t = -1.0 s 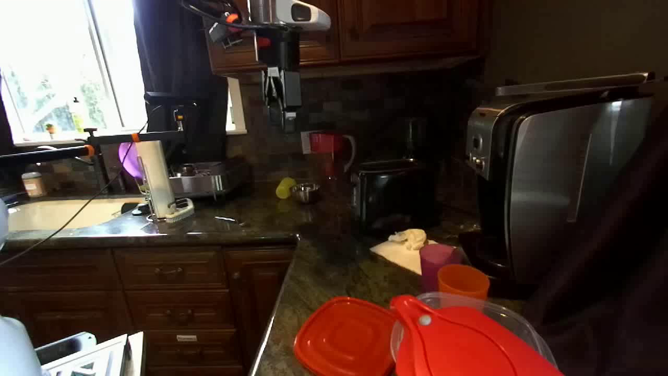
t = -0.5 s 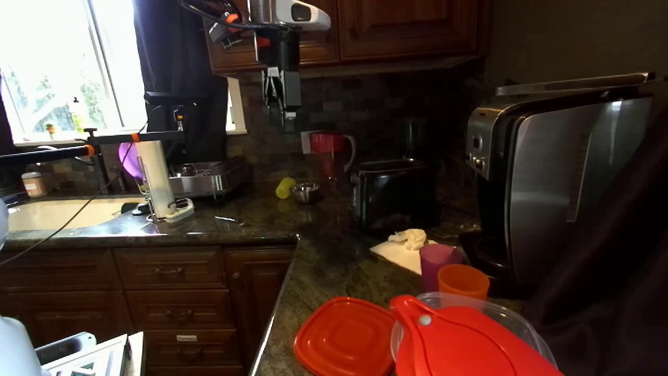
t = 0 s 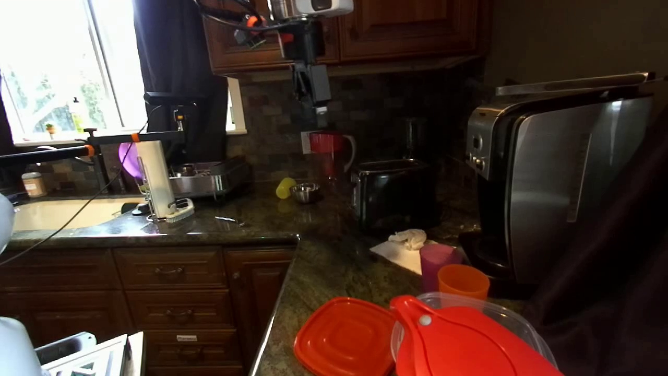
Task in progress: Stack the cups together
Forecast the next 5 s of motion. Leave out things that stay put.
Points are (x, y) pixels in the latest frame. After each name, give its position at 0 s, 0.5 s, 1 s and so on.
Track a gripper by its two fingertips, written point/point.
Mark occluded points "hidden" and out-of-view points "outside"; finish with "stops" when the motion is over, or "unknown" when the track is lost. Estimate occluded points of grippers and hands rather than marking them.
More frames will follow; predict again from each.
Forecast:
purple plastic cup: (439, 269) (439, 269) (439, 269) (439, 269) (439, 269) (437, 268) (437, 265) (429, 222) (445, 217) (452, 231) (456, 249)
gripper: (323, 128)/(310, 121) (398, 175)/(383, 165) (402, 190)/(388, 178) (413, 235)/(396, 219) (429, 252)/(410, 237) (429, 255)/(420, 249) (430, 249)/(429, 248) (421, 208)/(420, 208) (438, 194)/(437, 193) (451, 222)/(451, 221) (451, 230)/(450, 229)

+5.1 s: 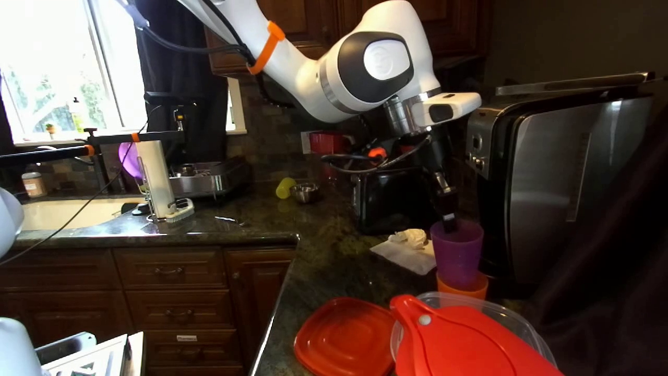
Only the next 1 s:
purple plastic cup: (457, 254) (459, 270) (461, 284)

